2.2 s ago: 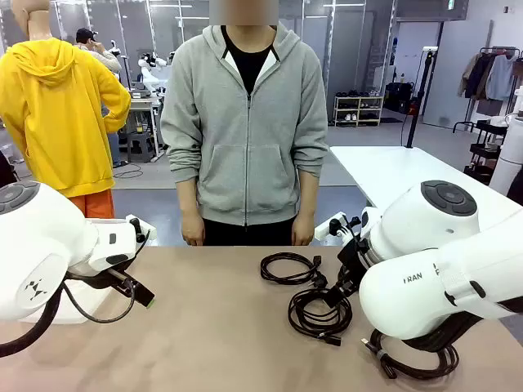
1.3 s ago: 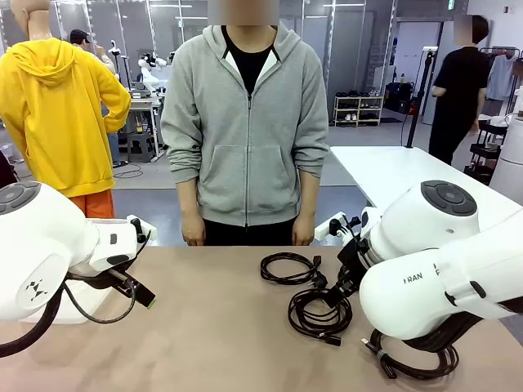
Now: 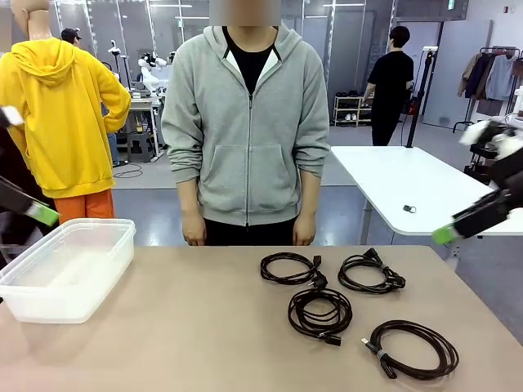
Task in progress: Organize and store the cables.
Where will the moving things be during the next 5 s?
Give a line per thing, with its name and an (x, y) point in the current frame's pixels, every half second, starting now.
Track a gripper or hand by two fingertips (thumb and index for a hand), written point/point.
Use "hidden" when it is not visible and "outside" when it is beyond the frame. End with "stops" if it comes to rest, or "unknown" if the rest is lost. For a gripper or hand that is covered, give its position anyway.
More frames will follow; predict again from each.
coiled black power cord: (292, 269) (292, 269) (292, 269) (292, 269) (292, 269) (291, 255) (297, 205) (333, 186) (370, 166) (382, 161) (388, 166)
hand on the left: (204, 241)/(201, 247) (213, 238)/(210, 245) (223, 235)/(219, 243) (226, 233)/(223, 241) (226, 231)/(222, 240) (234, 230)/(232, 238) (315, 183)/(323, 194) (350, 190)/(359, 195) (385, 197)/(395, 197) (390, 204)/(399, 205) (394, 199)/(396, 203)
hand on the right: (295, 240)/(300, 246) (304, 237)/(307, 243) (312, 233)/(314, 240) (312, 245)/(319, 252) (307, 268)/(323, 272) (303, 251)/(316, 258) (309, 189)/(314, 198) (341, 169)/(342, 178) (374, 150)/(371, 157) (383, 142)/(380, 149) (391, 148)/(386, 156)
robot's left gripper: (50, 218)/(42, 209) outside outside stops
robot's right gripper: (457, 222)/(439, 238) outside/(520, 222) outside outside outside outside outside outside outside outside (467, 219)/(436, 225)

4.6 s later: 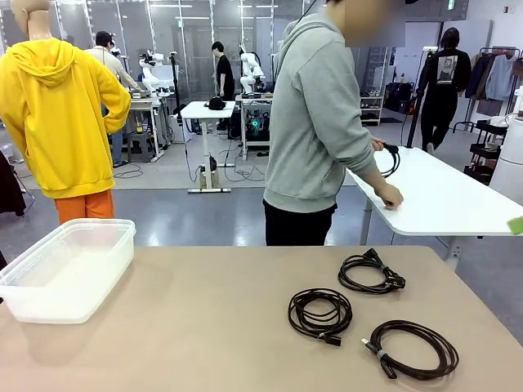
coiled black power cord: (382, 162) (389, 167) (375, 161) (372, 160) (372, 159) (373, 159) (378, 159) (388, 155) (391, 154) (376, 160) (358, 166)
black power cord with grey tie: (370, 273) (370, 273) (370, 273) (370, 273) (370, 273) (370, 273) (370, 273) (370, 273) (370, 272) (369, 270) (371, 246)
hand on the left: (388, 206)/(396, 207) (395, 197)/(396, 202) (407, 202)/(405, 207) (408, 204)/(406, 208) (407, 204)/(406, 208) (407, 203)/(407, 208) (410, 176)/(413, 183) (399, 139)/(401, 150) (381, 141)/(385, 148) (364, 146)/(367, 151) (348, 150)/(350, 155)
hand on the right: (384, 141)/(381, 149) (392, 150)/(387, 158) (379, 145)/(375, 152) (376, 143)/(373, 151) (376, 143)/(373, 150) (377, 141)/(373, 148) (381, 139)/(376, 147) (388, 134)/(385, 142) (385, 133)/(387, 142) (371, 138)/(371, 147) (356, 142)/(355, 151)
robot's right gripper: outside/(507, 227) (457, 219)/(425, 225) (453, 220)/(420, 225) (445, 230)/(414, 236) (414, 240)/(386, 246) (404, 251)/(378, 257) (402, 260)/(376, 266) (394, 266)/(376, 270) (386, 268)/(382, 269) (388, 267)/(383, 268) (392, 242)/(387, 242)

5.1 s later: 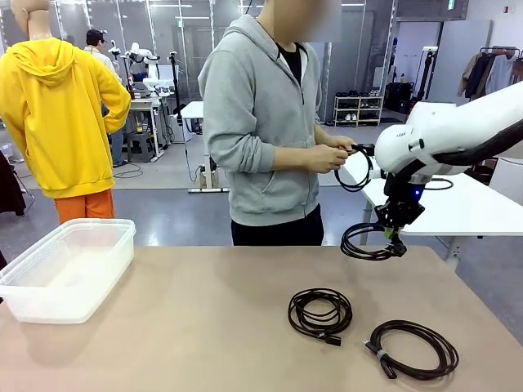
coiled black power cord: (355, 167) (342, 168) (346, 171) hidden hidden hidden hidden hidden hidden (344, 171) (342, 170)
black power cord with grey tie: (372, 240) (373, 242) (369, 241) (319, 255) (269, 269) (238, 281) (235, 290) (233, 298) stops
hand on the left: (345, 151)/(347, 156) (325, 154)/(328, 162) (331, 157)/(334, 163) (335, 155)/(338, 161) (339, 154)/(342, 159) (340, 153)/(343, 159) (336, 152)/(340, 159) (333, 152)/(337, 159) (333, 154)/(336, 163) (336, 152)/(340, 160) (339, 145)/(345, 152)
hand on the right: (353, 142)/(351, 151) (337, 145)/(333, 154) (344, 146)/(339, 156) (347, 147)/(344, 156) (350, 147)/(348, 156) (351, 148)/(350, 156) (348, 147)/(349, 155) (346, 146)/(348, 154) (347, 146)/(350, 154) stops
robot's right gripper: (393, 237)/(388, 237) (394, 237)/(389, 237) (389, 235)/(384, 235) (330, 233)/(325, 233) (286, 260)/(280, 260) (261, 285)/(255, 284) (263, 290)/(246, 289) (271, 275)/(246, 272) (317, 242)/(286, 240) (383, 227)/(359, 231) (447, 216)/(431, 221)

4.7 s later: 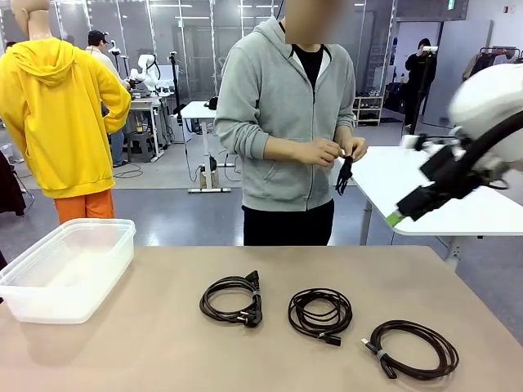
coiled black power cord: (345, 172) (340, 168) (334, 164) (333, 164) (334, 166) (332, 166) (330, 166) (329, 166) (330, 165) (337, 162) (334, 159)
hand on the left: (338, 148)/(343, 154) (340, 143)/(346, 151) (341, 138)/(349, 147) (341, 139)/(349, 146) (342, 140)/(351, 143) (342, 141)/(351, 140) (341, 141)/(349, 141) (341, 144)/(349, 148) (340, 146)/(347, 151) (337, 146)/(342, 150) (337, 153)/(350, 145)
hand on the right: (349, 149)/(355, 156) (349, 147)/(353, 154) (348, 144)/(350, 152) (347, 143)/(348, 151) (346, 143)/(346, 150) (345, 141)/(343, 148) (343, 140)/(341, 148) (340, 140)/(342, 147) (341, 141)/(344, 148) (347, 146)/(351, 152) (350, 145)/(352, 151)
robot's left gripper: outside outside outside outside (55, 218)/(47, 213) (156, 239)/(136, 233) (201, 260)/(177, 250) (202, 259)/(178, 249) (235, 272)/(203, 265) (259, 275)/(221, 270) (272, 282)/(236, 280)
robot's right gripper: (409, 219)/(388, 223) (464, 224)/(453, 232) (474, 239)/(464, 248) stops

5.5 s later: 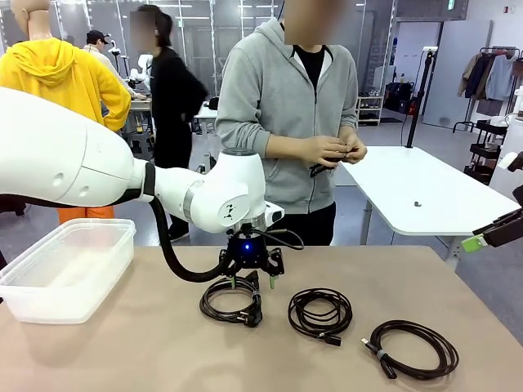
coiled black power cord: (332, 163) (333, 166) (337, 167) (360, 173) (353, 190) (367, 222) (380, 254) (394, 286) stops
black power cord with grey tie: (232, 300) (232, 300) (232, 300) (232, 300) (230, 300) (226, 285) (223, 270) (219, 256) (169, 234) (119, 212) (77, 232)
hand on the left: (338, 153)/(349, 150) (342, 153)/(350, 156) (348, 155)/(355, 162) (351, 165)/(355, 176) (342, 184)/(342, 196) (301, 198)/(301, 209) (261, 212)/(259, 221) (221, 225)/(217, 234) (261, 227)/(260, 235) (302, 228)/(303, 236) (328, 294)/(313, 304)
hand on the right: (349, 148)/(348, 155) (351, 149)/(351, 158) (354, 153)/(355, 161) (360, 167)/(357, 182) (357, 184)/(361, 194) (352, 200)/(356, 208) (346, 215)/(351, 223) (341, 231)/(346, 238) (339, 232)/(342, 239) (337, 234)/(338, 240) (335, 219)/(336, 226)
robot's left gripper: (271, 284)/(237, 284) (270, 296)/(236, 297) (267, 298)/(240, 299) (264, 297)/(244, 298) (258, 297)/(252, 298) (258, 275)/(251, 275) (253, 252)/(246, 251) (251, 253)/(244, 252) (217, 229)/(211, 228) (148, 210)/(142, 209) (95, 224)/(89, 223)

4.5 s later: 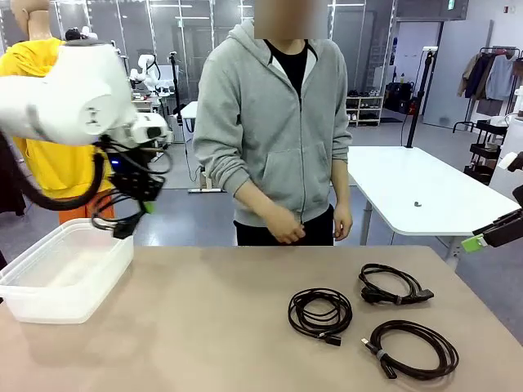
black power cord with grey tie: (119, 212) (77, 232) (53, 248) (56, 256) (72, 273) (75, 276) stops
loosely coiled thin black cable: (320, 314) (320, 314) (317, 307) (311, 287) (317, 219) (335, 197) (354, 184) (364, 164) (371, 148) (375, 143) (370, 145)
hand on the left: (302, 228)/(303, 236) (328, 294)/(313, 304) (338, 325)/(319, 336) (323, 304)/(320, 314) (327, 230)/(332, 245) (348, 207)/(353, 218) (371, 193)/(376, 200) (388, 160)/(392, 168) (397, 133)/(401, 140) (395, 127)/(400, 134) (391, 140)/(396, 148)
hand on the right: (337, 234)/(338, 240) (335, 219)/(336, 226) (333, 211)/(334, 217) (333, 212)/(334, 217) (381, 105)/(385, 106) (391, 53)/(397, 49) (392, 25)/(398, 17) (391, 69)/(396, 67) (390, 126)/(393, 135) (392, 126)/(396, 134) (382, 136)/(387, 146)
robot's left gripper: (148, 210)/(142, 209) (95, 224)/(89, 223) (87, 247)/(80, 247) (94, 254)/(84, 254) (104, 248)/(71, 250) (105, 246)/(72, 248) (104, 247)/(73, 249) (104, 247)/(73, 249) (106, 242)/(76, 244) (89, 227)/(63, 226) (36, 251)/(19, 245)

